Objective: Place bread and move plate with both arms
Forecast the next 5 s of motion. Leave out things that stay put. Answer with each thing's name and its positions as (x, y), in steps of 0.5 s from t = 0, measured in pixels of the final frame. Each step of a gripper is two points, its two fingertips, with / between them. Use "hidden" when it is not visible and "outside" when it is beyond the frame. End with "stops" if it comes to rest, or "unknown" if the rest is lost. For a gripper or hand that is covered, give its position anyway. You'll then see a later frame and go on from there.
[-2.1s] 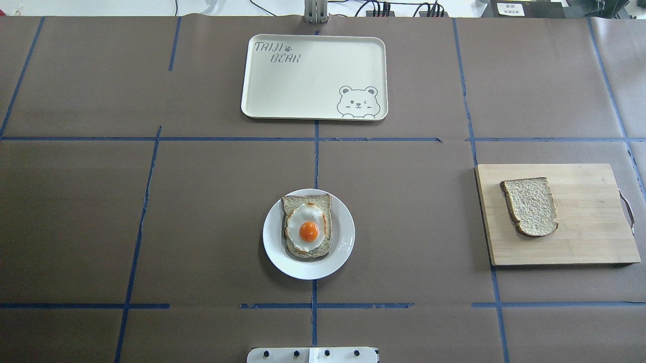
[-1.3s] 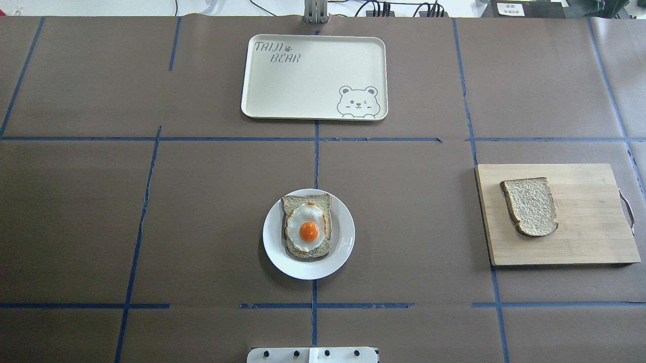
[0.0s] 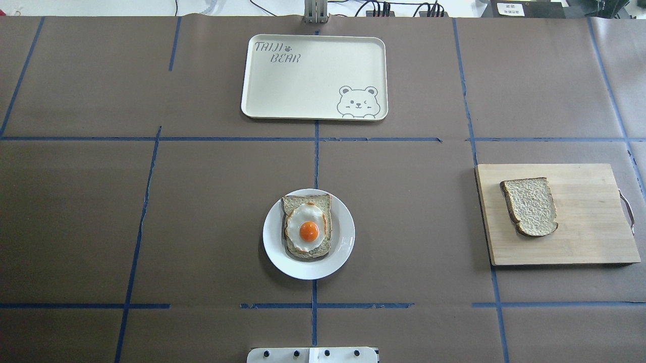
plain bread slice: (529, 207) (529, 207) (529, 207) (529, 207) (529, 207) (529, 207) (529, 207) (529, 207) (529, 207) (528, 207) (514, 202)
robot's right gripper: outside (599, 191)/(631, 189) (569, 201)/(597, 203) (549, 195)/(572, 198) (540, 196)/(560, 198) (542, 198)/(558, 200) (544, 199)/(553, 200) (542, 199)/(556, 200) (540, 201)/(554, 202) (547, 204)/(550, 204) (539, 198)/(541, 198)

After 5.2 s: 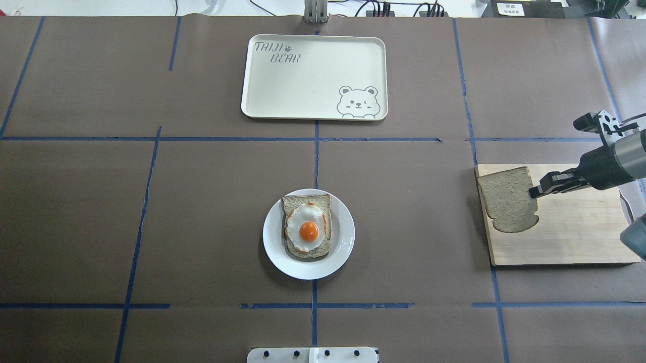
plain bread slice: (509, 200) (437, 193) (338, 222) (318, 224) (305, 224) stops
robot's left gripper: outside outside outside outside outside outside outside outside outside (64, 178)/(97, 172) (163, 190)/(193, 181)
robot's right gripper: (530, 193)/(531, 193) (460, 186)/(461, 186) (362, 218)/(363, 218) (324, 227)/(325, 227) (327, 219)/(328, 220) (328, 220)/(329, 220) (326, 221)/(332, 222) (323, 215)/(350, 218) (386, 191)/(418, 200) (443, 177)/(476, 189) (482, 176)/(515, 184)

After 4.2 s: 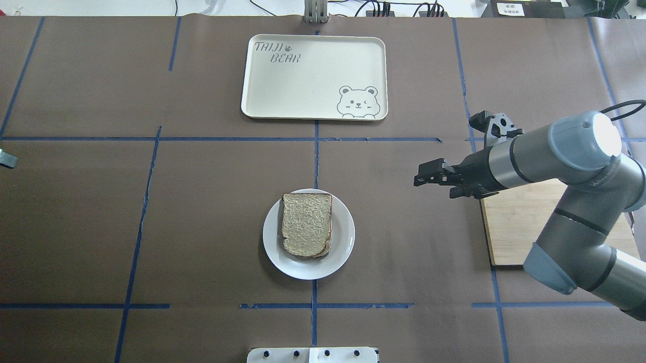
plain bread slice: (307, 224) (307, 224) (307, 224) (307, 224) (307, 224) (307, 224) (307, 224) (307, 224) (307, 224) (308, 223) (311, 205)
round white plate: (309, 234) (309, 234) (309, 234) (309, 234) (309, 234) (309, 234) (309, 234) (309, 234) (309, 234) (310, 233) (313, 216)
egg-topped bread slice: (307, 227) (307, 227) (307, 227) (307, 227) (307, 227) (307, 227) (307, 227) (307, 227) (307, 227) (308, 226) (311, 208)
robot's left gripper: outside/(20, 162) (113, 184)/(146, 176) (195, 200)/(222, 188) (236, 240)/(259, 223) (257, 247)/(279, 231) (268, 243)/(281, 233) (268, 243)/(279, 236) (270, 243)/(280, 236) (275, 243)/(284, 236) (280, 240)/(283, 238) (285, 237)/(286, 236)
robot's right gripper: (416, 183)/(448, 193) (461, 176)/(495, 187) (485, 176)/(519, 184) (488, 176)/(521, 185) (491, 178)/(524, 187) stops

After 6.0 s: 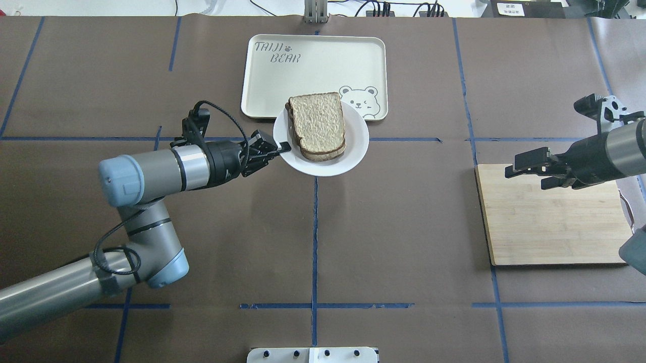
plain bread slice: (317, 123) (317, 75) (316, 58) (311, 54) (309, 55) stops
round white plate: (321, 136) (320, 88) (319, 70) stops
egg-topped bread slice: (317, 130) (316, 83) (314, 66) (310, 63) stops
robot's left gripper: (294, 148)/(294, 147) (300, 98)/(300, 97) (302, 83)/(303, 82) (297, 80)/(298, 79) (298, 89)/(301, 83) (290, 103)/(298, 87) (268, 108)/(279, 85) (180, 80)/(200, 60) (69, 52)/(105, 54) outside outside
robot's right gripper: (506, 174)/(539, 185) (520, 165)/(553, 177) (525, 163)/(558, 175) (526, 162)/(558, 174) (526, 162)/(559, 174) (526, 160)/(559, 173) (533, 154)/(566, 167) (575, 140)/(608, 149) (626, 135)/outside outside outside

